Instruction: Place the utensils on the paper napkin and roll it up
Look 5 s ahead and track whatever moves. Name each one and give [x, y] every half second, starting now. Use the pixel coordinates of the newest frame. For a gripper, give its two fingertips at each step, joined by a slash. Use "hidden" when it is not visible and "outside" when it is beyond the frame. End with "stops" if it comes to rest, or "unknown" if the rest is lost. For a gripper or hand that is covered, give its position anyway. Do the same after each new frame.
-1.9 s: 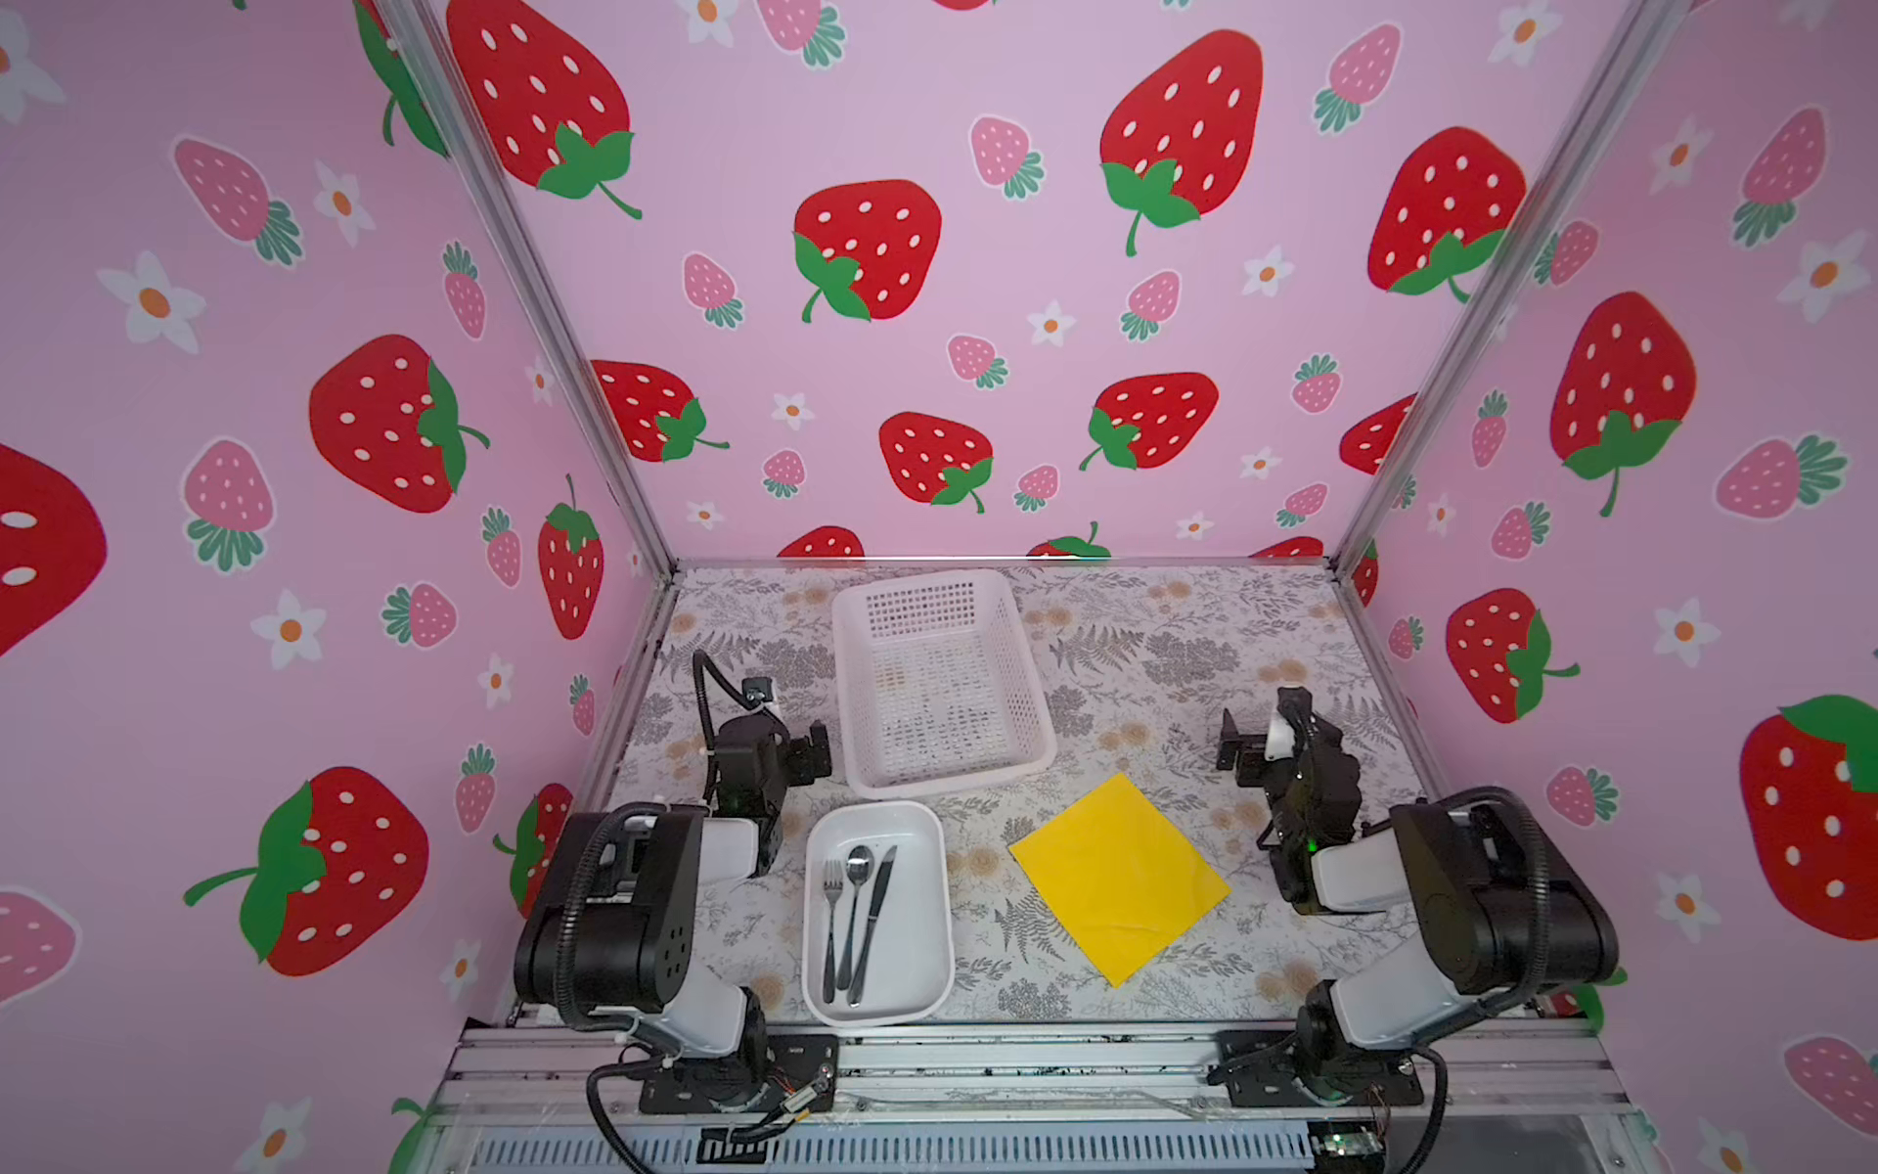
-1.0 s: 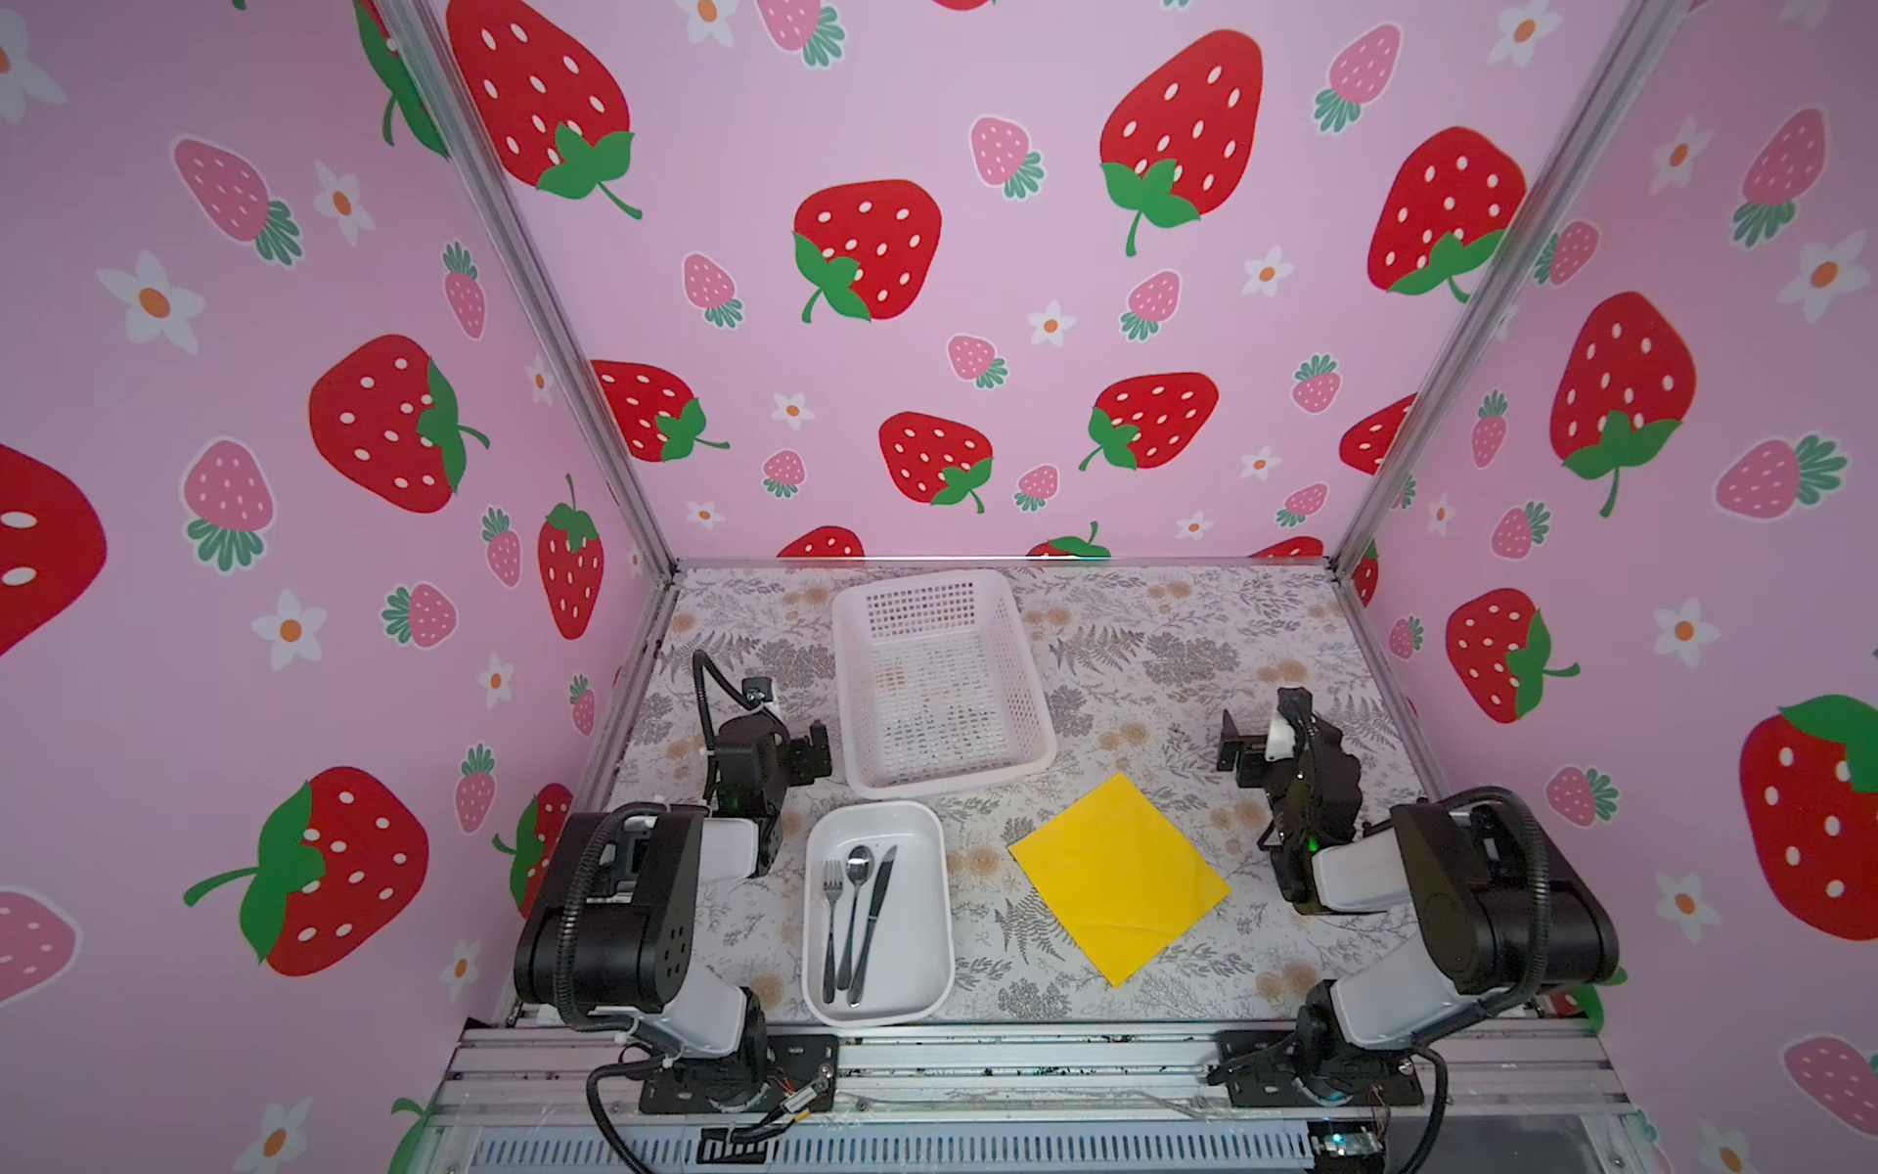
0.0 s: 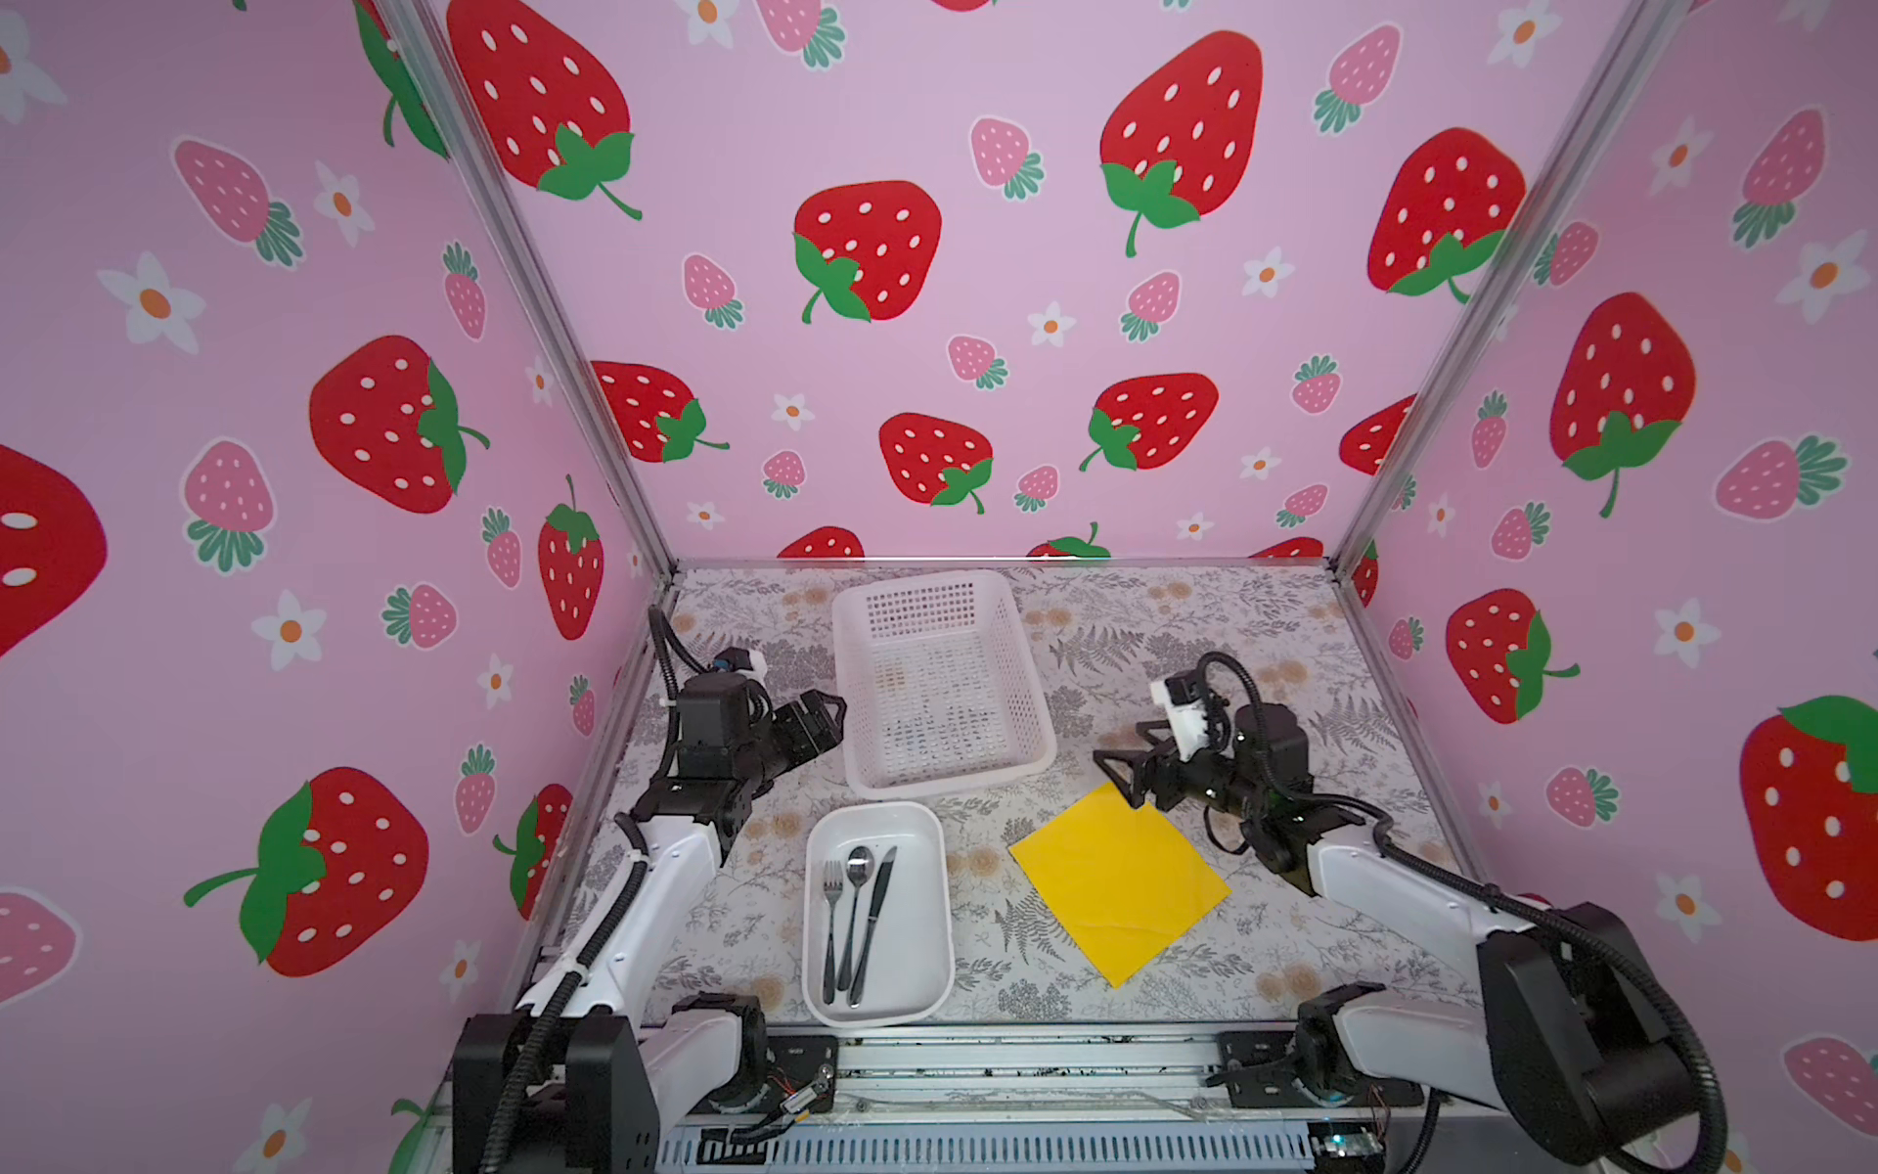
white perforated basket: [942, 681] [922, 669] [879, 633] stops
white plastic tray: [877, 910] [877, 910] [877, 910] [877, 910] [877, 910] [866, 851] [858, 844] stops
yellow paper napkin: [1118, 875] [1118, 875] [1118, 875] [1118, 875] [1118, 875] [1118, 875] [1111, 864] [1089, 828] [1077, 810] stops
metal fork: [830, 927] [830, 927] [830, 927] [830, 927] [830, 927] [827, 854] stops
metal spoon: [851, 913] [851, 913] [851, 913] [851, 913] [851, 913] [854, 842] stops
metal knife: [872, 922] [872, 922] [872, 922] [872, 922] [872, 922] [863, 860] stops
robot's left gripper: [794, 728]/[841, 702] [820, 809]/[872, 784] [849, 831]/[903, 814] [910, 855]/[959, 855] [936, 835]/[954, 837] [950, 808]/[957, 810] [938, 790]/[948, 792] [927, 765]/[952, 767] [864, 804]/[889, 803] [826, 834]/[851, 832] [814, 823]/[835, 822]
robot's right gripper: [1098, 750]/[1136, 727] [1000, 778]/[1038, 752] [924, 714]/[957, 695] [1048, 708]/[1092, 704] [1097, 784]/[1141, 792] [1103, 803]/[1149, 816] [1080, 824]/[1113, 832] [1063, 778]/[1091, 790] [1039, 751]/[1075, 759] [1085, 703]/[1129, 702] [1096, 730]/[1130, 733]

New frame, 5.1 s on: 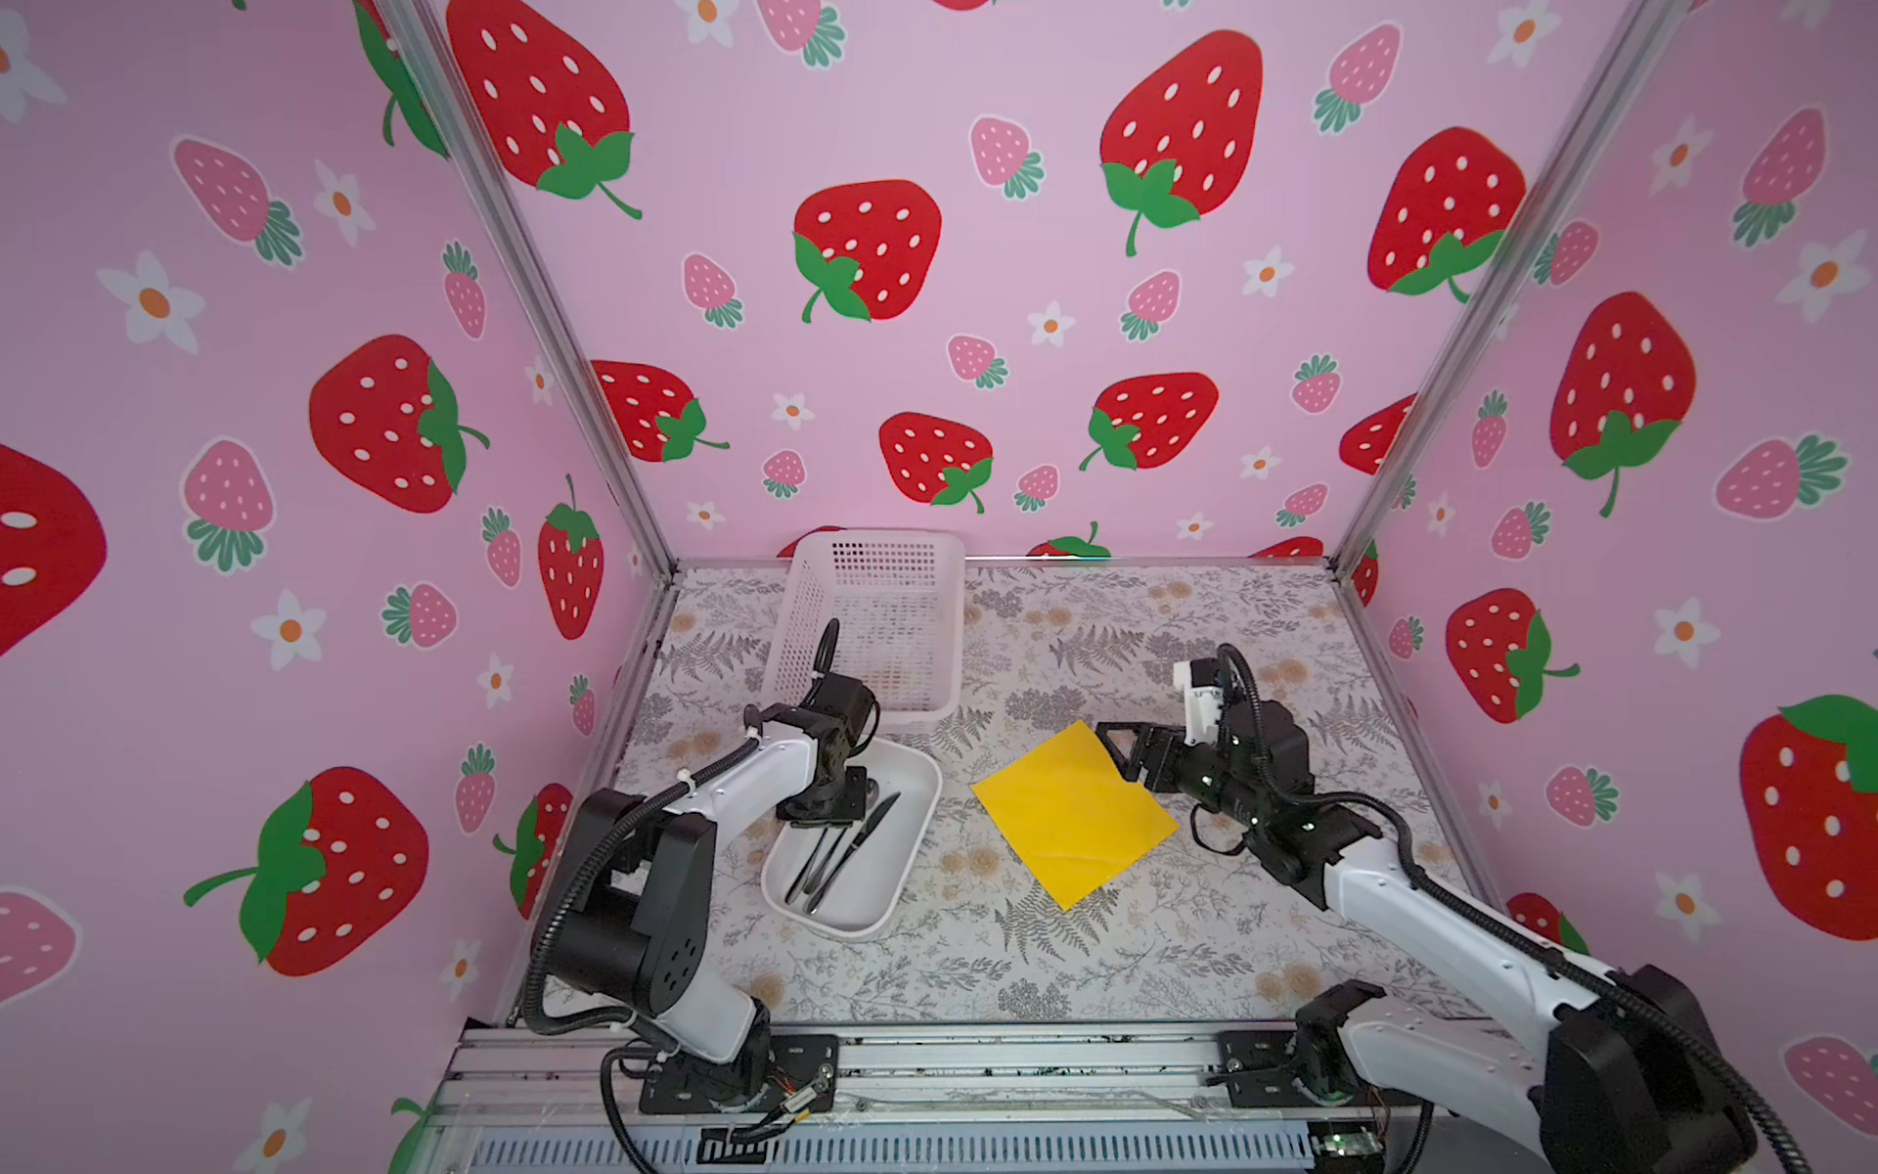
metal fork: [819, 845] [827, 839] [836, 834] [822, 822] hidden [943, 788] [972, 770] [977, 762] [989, 757] [1103, 760] [1103, 775]
robot's left gripper: [816, 818]/[836, 818] [818, 827]/[836, 825] [824, 826]/[832, 825] [823, 819]/[824, 819] [854, 781]/[855, 780] [952, 766]/[953, 765] [970, 751]/[971, 750] [970, 747]/[970, 747] [968, 754]/[986, 743] [928, 753]/[950, 741] [900, 766]/[923, 753]
robot's right gripper: [1099, 727]/[1133, 733] [1103, 728]/[1138, 735] [1104, 731]/[1140, 737] [1106, 732]/[1142, 738] [1085, 739]/[1109, 742] [993, 762]/[1004, 759] [963, 781]/[972, 778] [961, 769]/[963, 769] [979, 765]/[982, 765] [1093, 766]/[1097, 766] [1097, 777]/[1101, 777]

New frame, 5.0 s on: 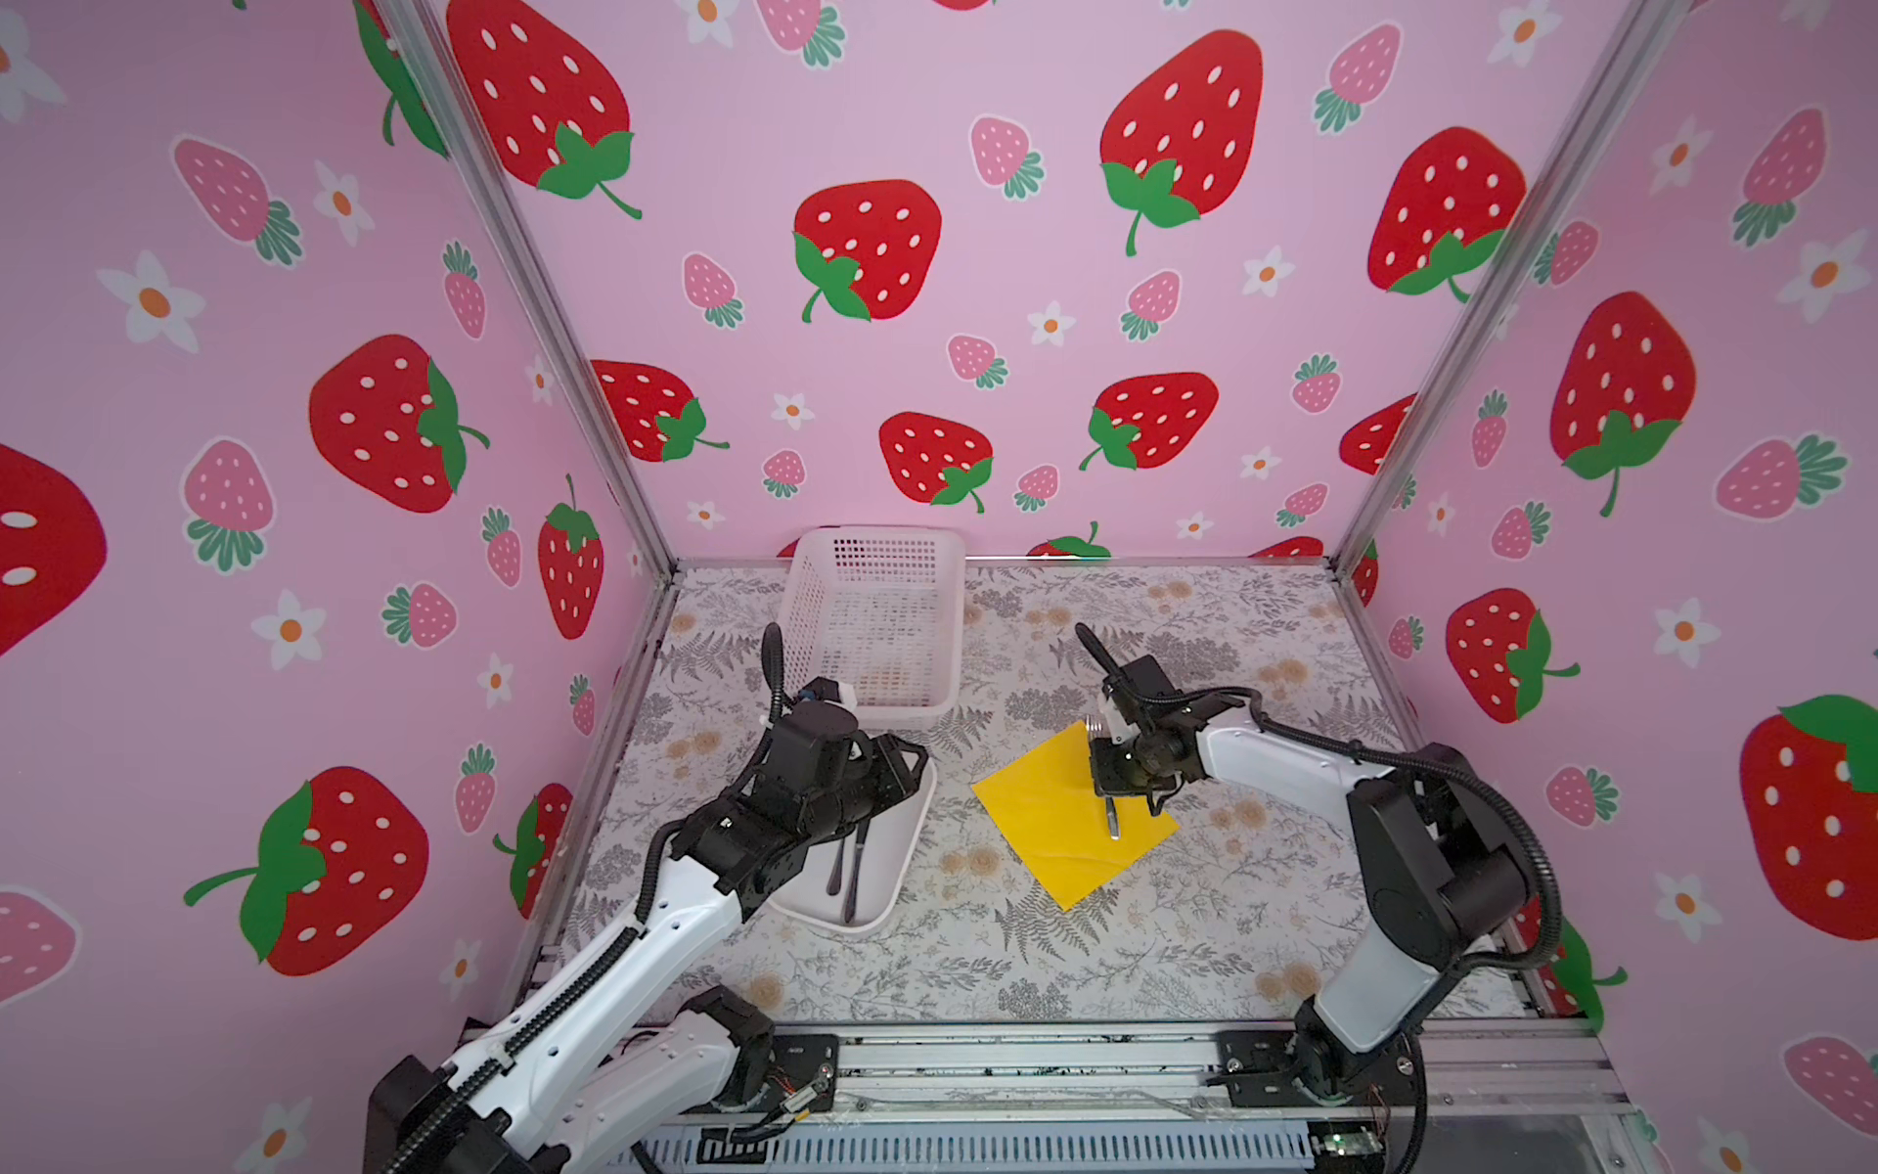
robot's left gripper: [900, 766]/[923, 753] [893, 769]/[917, 755] [889, 772]/[913, 757] [883, 776]/[907, 760] [869, 786]/[895, 772] [847, 830]/[868, 823] [832, 840]/[849, 834] [837, 832]/[849, 828] stops
robot's right gripper: [1097, 777]/[1101, 777] [1093, 785]/[1096, 785] [1090, 782]/[1096, 783] [1092, 784]/[1095, 785] [1089, 766]/[1107, 770] [1072, 736]/[1092, 739] [1021, 747]/[1041, 743] [998, 765]/[1018, 758] [999, 764]/[1018, 756] [970, 774]/[990, 764] [941, 789]/[963, 775]

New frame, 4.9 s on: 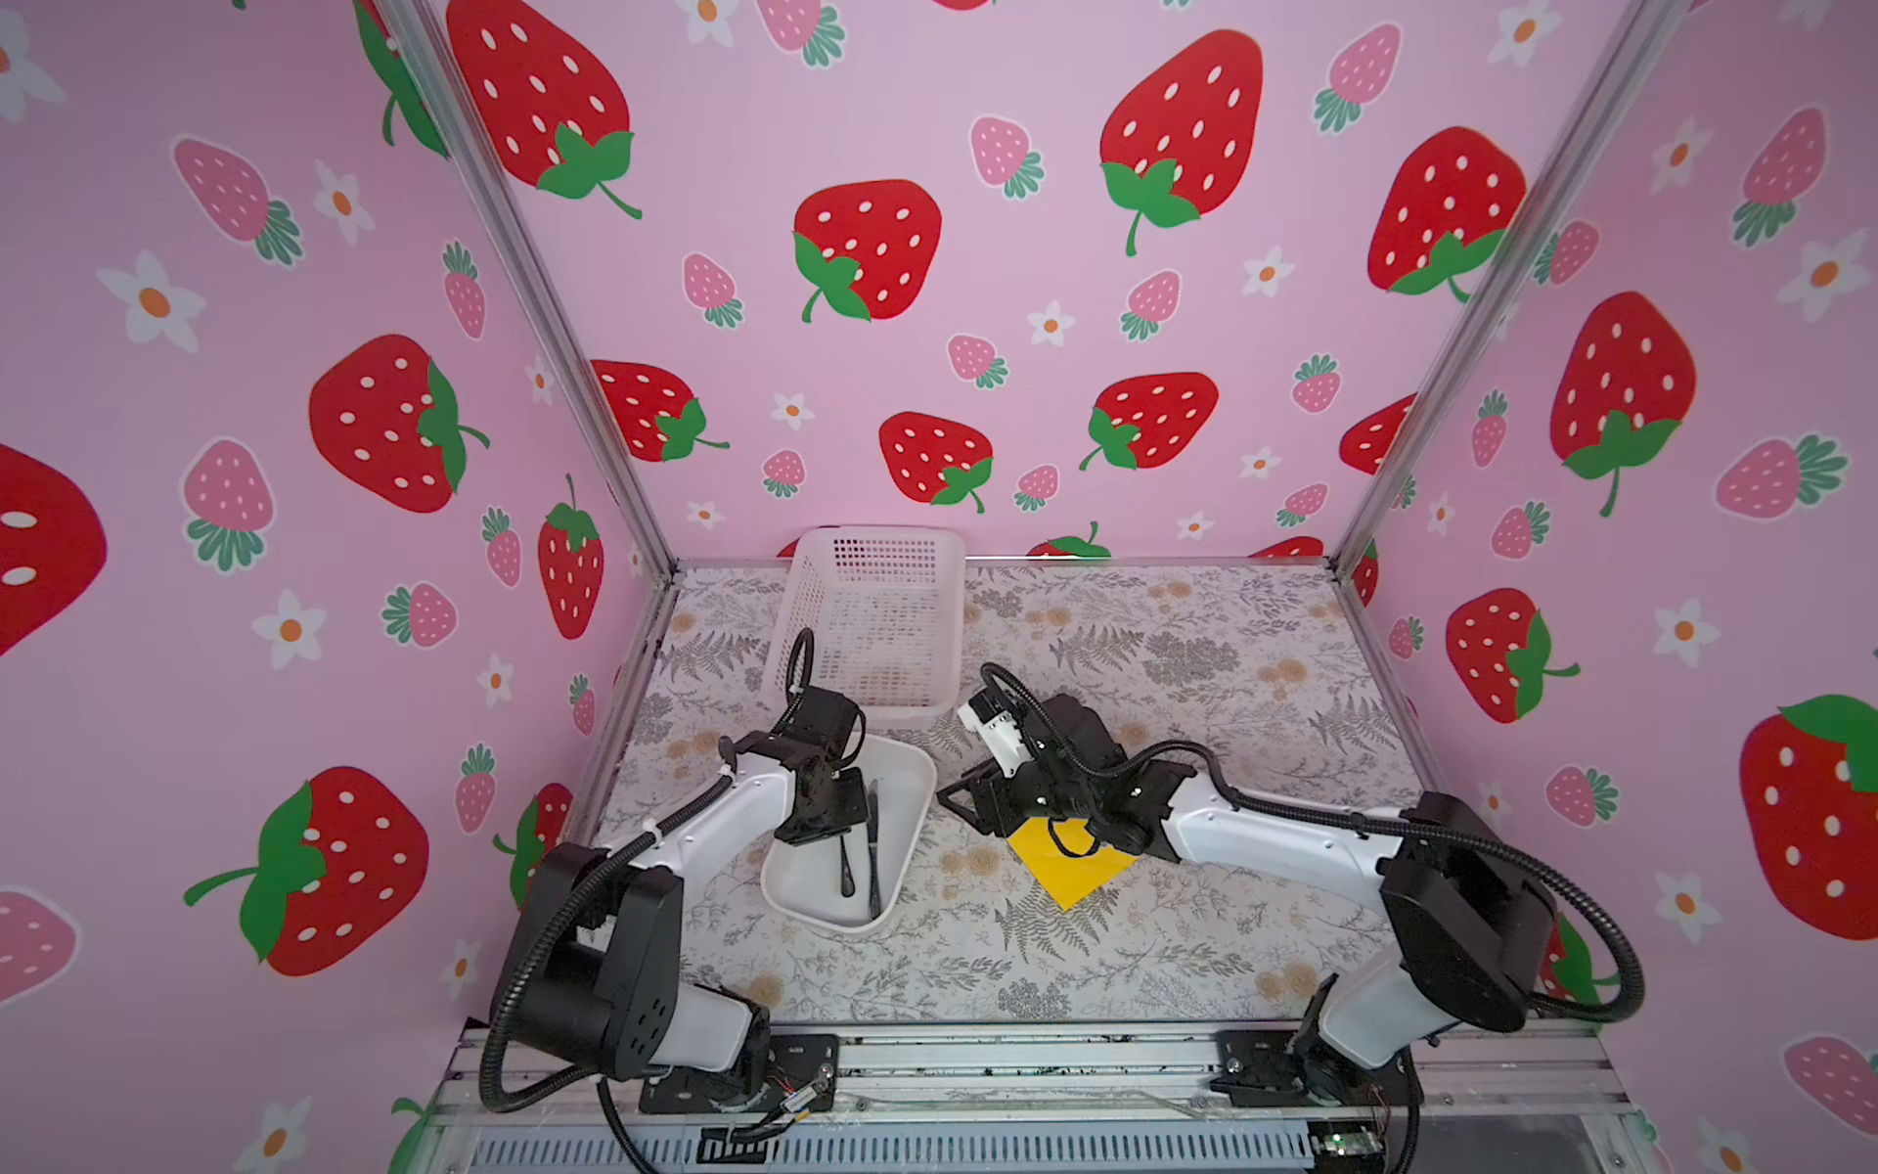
metal spoon: [839, 831] [839, 836] [880, 807] [992, 793] [1058, 780] [1074, 778] stops
robot's left gripper: [839, 822]/[840, 822] [839, 829]/[839, 829] [884, 797]/[885, 797] [1003, 789]/[1004, 789] [1063, 780]/[1064, 779] [1077, 776]/[1078, 776] [1082, 774]/[1083, 773] [1080, 779]/[1084, 778] [1080, 781]/[1084, 780] [1078, 768]/[1092, 766] [1046, 730]/[1070, 730]
robot's right gripper: [939, 793]/[961, 779] [968, 759]/[995, 748] [1033, 739]/[1060, 738] [1095, 738]/[1120, 744] [1116, 754]/[1139, 764] [1105, 772]/[1128, 781] [1105, 775]/[1129, 785] [1106, 775]/[1130, 785] [1107, 774]/[1130, 785] [1113, 760]/[1138, 770] [1126, 723]/[1165, 726]

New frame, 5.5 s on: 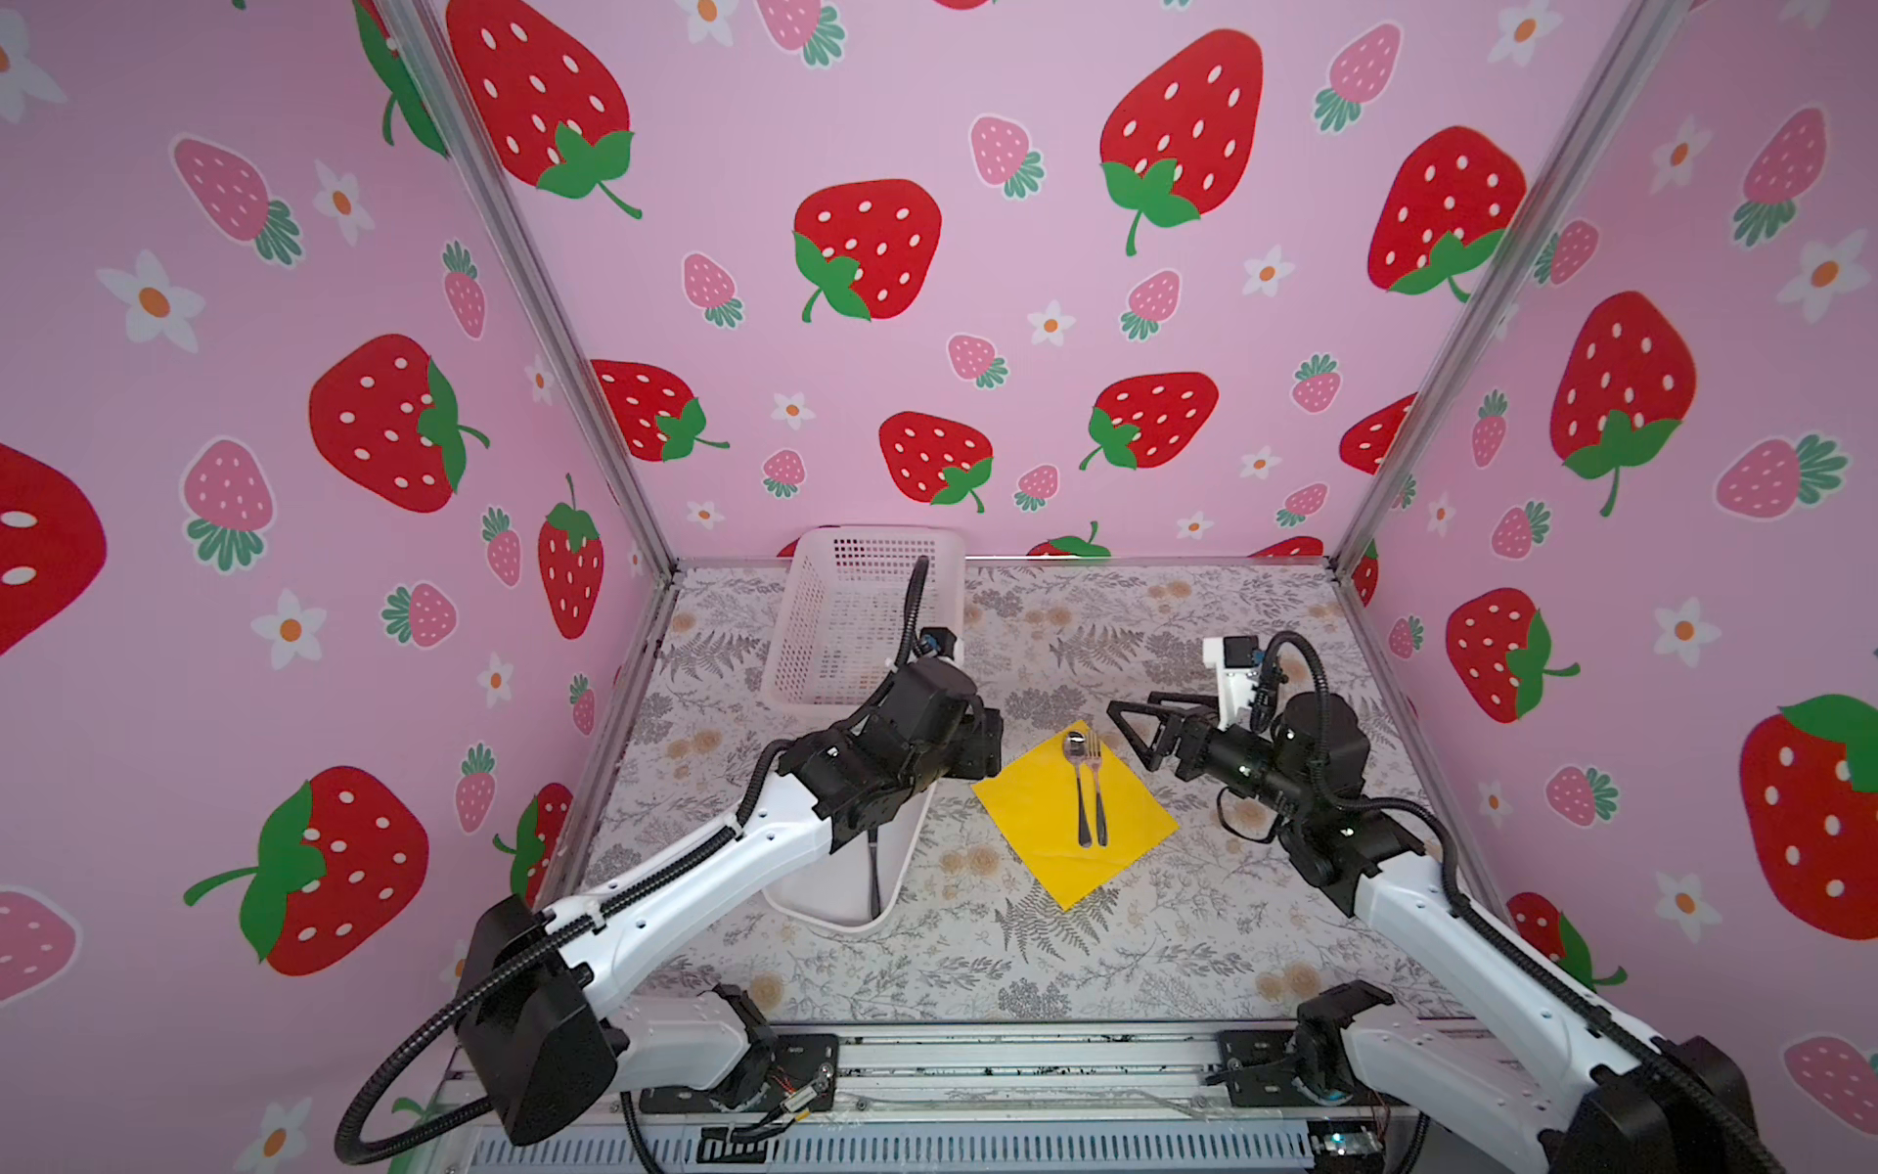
metal knife: [872, 845] [872, 845] [872, 845] [872, 845] [872, 845] [872, 845] [874, 845] [866, 845] [860, 835] [864, 824] [903, 816]
robot's left gripper: [946, 721]/[1001, 725] [821, 796]/[891, 779] [846, 871]/[881, 860] [858, 870]/[882, 865] [868, 870]/[881, 868] [871, 872]/[880, 871] [874, 872]/[880, 871] [864, 867]/[869, 866] [859, 854]/[864, 853] [860, 842]/[865, 842] [895, 839]/[901, 840]
robot's right gripper: [1112, 710]/[1146, 702] [983, 769]/[1019, 735] [939, 807]/[984, 765] [940, 807]/[987, 768] [940, 809]/[987, 770] [941, 810]/[988, 771] [941, 809]/[989, 770] [958, 785]/[1013, 752] [987, 768]/[1050, 743] [1015, 752]/[1079, 738] [1044, 742]/[1108, 740]

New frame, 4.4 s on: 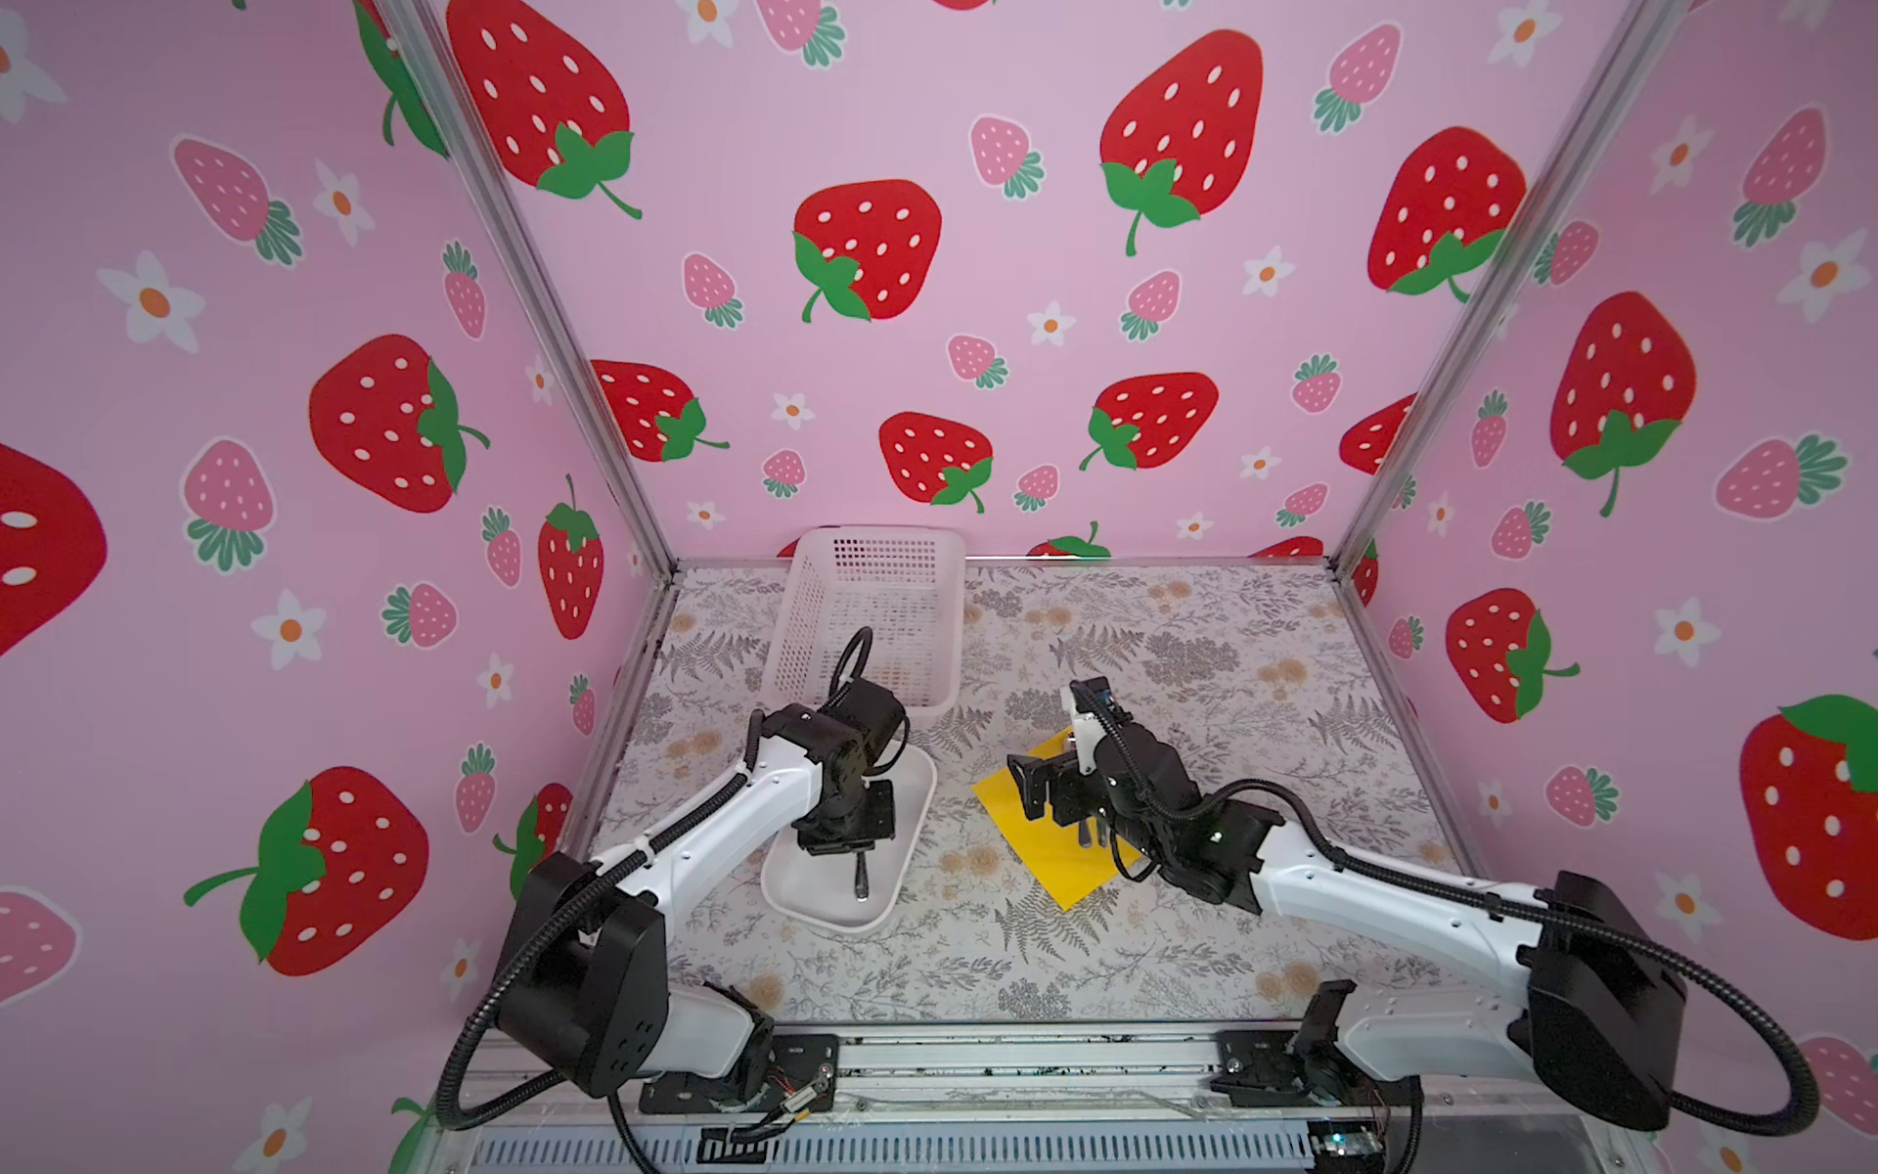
metal knife: [860, 825] [892, 819] [975, 800] [1026, 786] [1048, 784] stops
robot's left gripper: [858, 845]/[864, 845] [888, 838]/[893, 838] [972, 818]/[977, 819] [1028, 804]/[1033, 804] [1047, 805]/[1052, 805] stops
robot's right gripper: [1010, 754]/[1075, 738] [1040, 744]/[1104, 740] [1079, 738]/[1141, 747] [1098, 754]/[1156, 768] [1096, 762]/[1154, 777] [1089, 774]/[1144, 789] stops

